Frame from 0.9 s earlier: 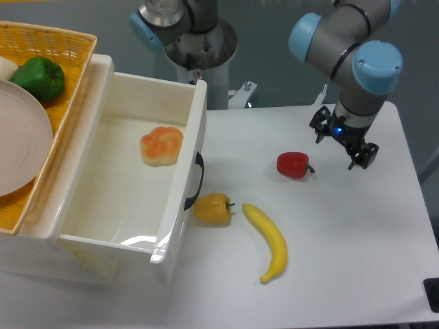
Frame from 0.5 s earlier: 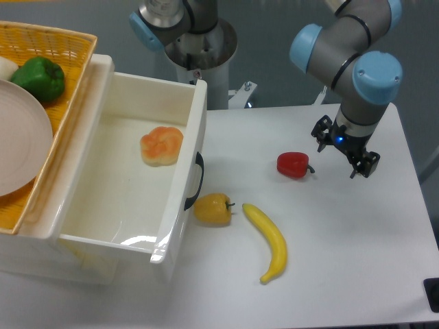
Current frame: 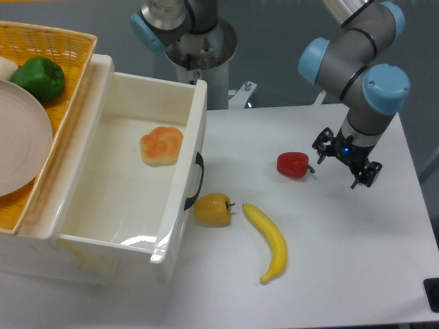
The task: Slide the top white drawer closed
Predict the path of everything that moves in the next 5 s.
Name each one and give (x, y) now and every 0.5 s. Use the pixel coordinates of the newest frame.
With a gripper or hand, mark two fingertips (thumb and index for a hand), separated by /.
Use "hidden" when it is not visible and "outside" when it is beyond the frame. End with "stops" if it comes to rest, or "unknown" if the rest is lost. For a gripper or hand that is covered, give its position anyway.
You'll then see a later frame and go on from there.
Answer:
top white drawer: (129, 173) (129, 173) (129, 173) (129, 173) (129, 173) (129, 173) (129, 173) (126, 173) (118, 170) (107, 167) (91, 164)
orange bread roll: (162, 146) (162, 146) (162, 146) (162, 146) (162, 146) (162, 146) (162, 146) (161, 146) (154, 144) (145, 141) (131, 139)
gripper: (352, 186)/(321, 164) (346, 185)/(311, 169) (298, 204)/(273, 196) (265, 191)/(252, 187) (244, 185)/(242, 184) (221, 190)/(218, 189) (213, 187)/(211, 186) (204, 185)/(201, 183) (195, 183)/(192, 181) (187, 178)/(185, 176) (170, 175)/(167, 173)

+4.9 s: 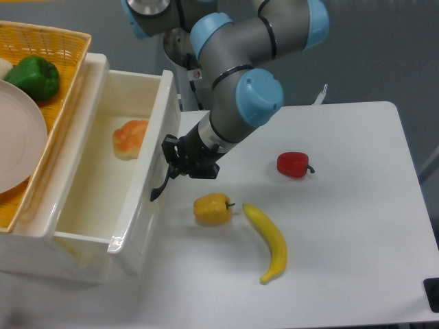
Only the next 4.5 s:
top white drawer: (94, 164) (80, 161) (66, 159) (54, 157) (45, 156) (40, 156) stops
orange bread roll: (134, 139) (121, 137) (107, 136) hidden hidden hidden hidden hidden hidden (83, 134)
human hand: outside outside outside outside outside outside outside (126, 276)/(134, 272) (119, 224)/(133, 224) (110, 179)/(126, 172)
gripper: (173, 175)/(171, 173) (161, 172)/(159, 170) (145, 169)/(143, 168) (135, 168)/(133, 166) (126, 165)/(124, 163) (118, 165)/(116, 163) (136, 172)/(117, 159) (239, 171)/(202, 158) (306, 173)/(266, 161) (353, 160)/(315, 143)

